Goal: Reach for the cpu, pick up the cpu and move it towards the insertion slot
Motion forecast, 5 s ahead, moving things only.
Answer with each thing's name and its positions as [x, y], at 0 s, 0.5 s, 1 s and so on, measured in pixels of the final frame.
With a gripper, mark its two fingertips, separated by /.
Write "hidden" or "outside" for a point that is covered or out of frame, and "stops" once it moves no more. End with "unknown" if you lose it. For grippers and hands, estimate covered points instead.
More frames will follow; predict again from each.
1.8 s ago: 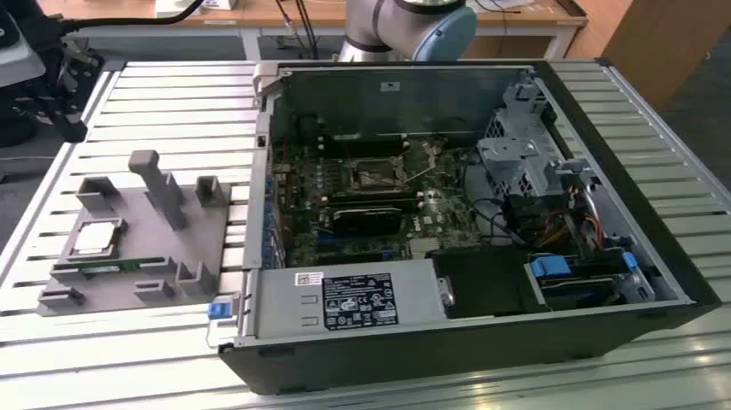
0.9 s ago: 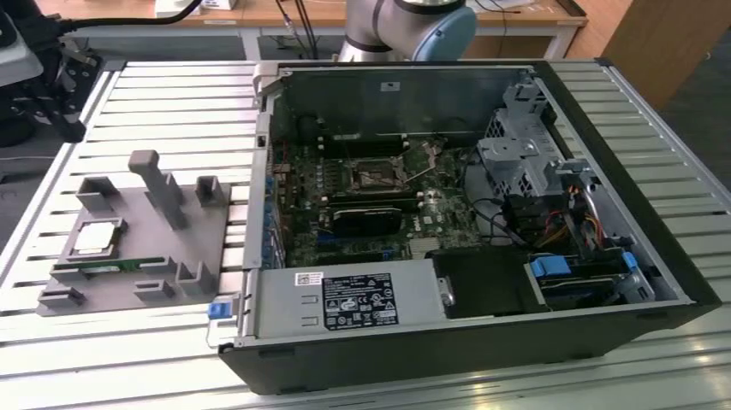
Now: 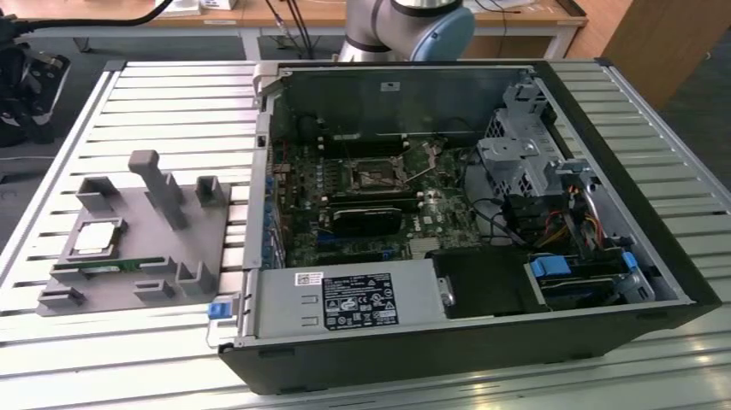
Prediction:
gripper: [53, 134]/[53, 134] [32, 136]/[31, 136] [35, 137]/[15, 138] [45, 142]/[7, 144] [53, 150]/[3, 152] [56, 155]/[8, 158] [58, 159]/[10, 161] [60, 161]/[12, 164] [62, 164]/[14, 166] [63, 166]/[16, 169] [65, 168]/[18, 171]

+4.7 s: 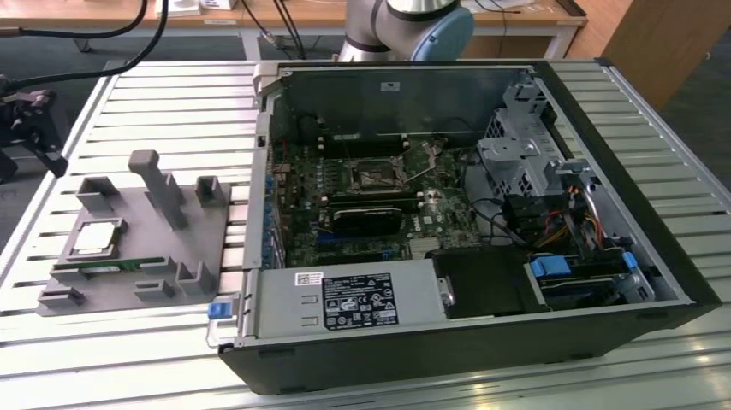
gripper: [64, 167]/[17, 170] [66, 170]/[18, 172] [67, 172]/[20, 175] [69, 174]/[23, 177] [70, 176]/[24, 179] [72, 178]/[26, 180] [73, 179]/[27, 182] [74, 181]/[29, 184] [75, 182]/[30, 185] stops

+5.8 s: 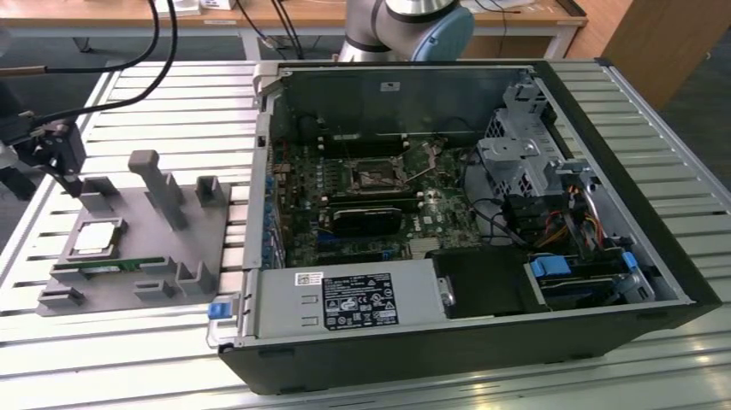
gripper: [80, 188]/[35, 191] [81, 189]/[37, 192] [83, 192]/[39, 195] [85, 194]/[41, 197] [86, 196]/[43, 199] [88, 198]/[44, 201] [89, 200]/[46, 202] [90, 201]/[48, 204] [92, 203]/[50, 206] stops

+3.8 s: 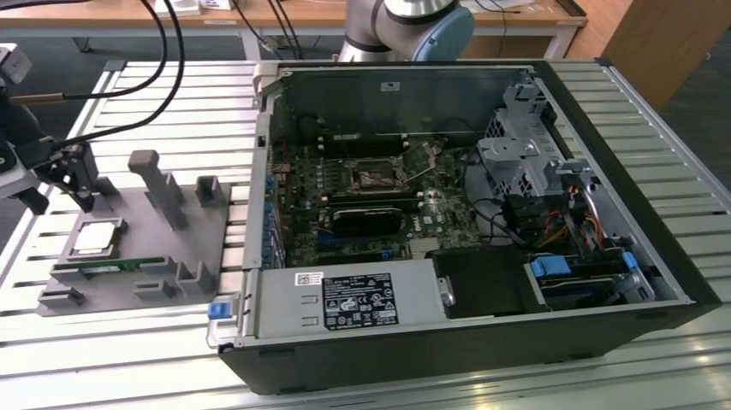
gripper: [91, 202]/[49, 205] [93, 204]/[50, 207] [94, 205]/[52, 208] [95, 207]/[53, 210] [96, 208]/[55, 211] [97, 210]/[56, 213] [98, 214]/[57, 217] [99, 217]/[58, 220] stops

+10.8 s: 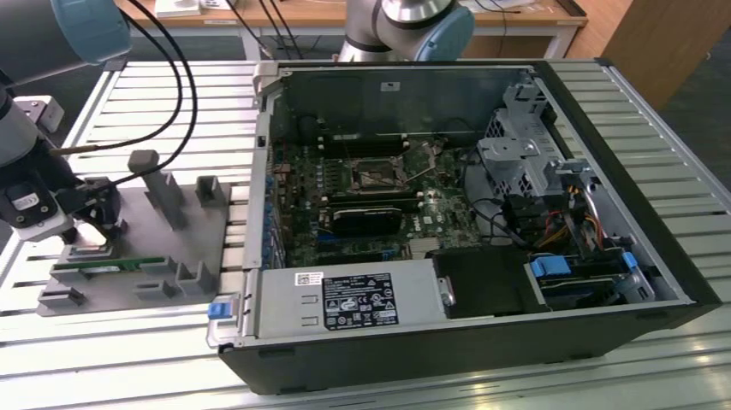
silver square CPU: [91, 233] [89, 231] [89, 231] [86, 228] [82, 225] [81, 225] [80, 223] [78, 221] [75, 219] stops
gripper: [113, 233]/[79, 235] [112, 230]/[77, 233] [111, 230]/[76, 233] [108, 227]/[73, 230] [106, 224]/[70, 227] [105, 223]/[69, 225] [103, 221]/[67, 224] [102, 219]/[66, 222] [100, 217]/[63, 219] [98, 215]/[61, 217] [96, 212]/[58, 215]

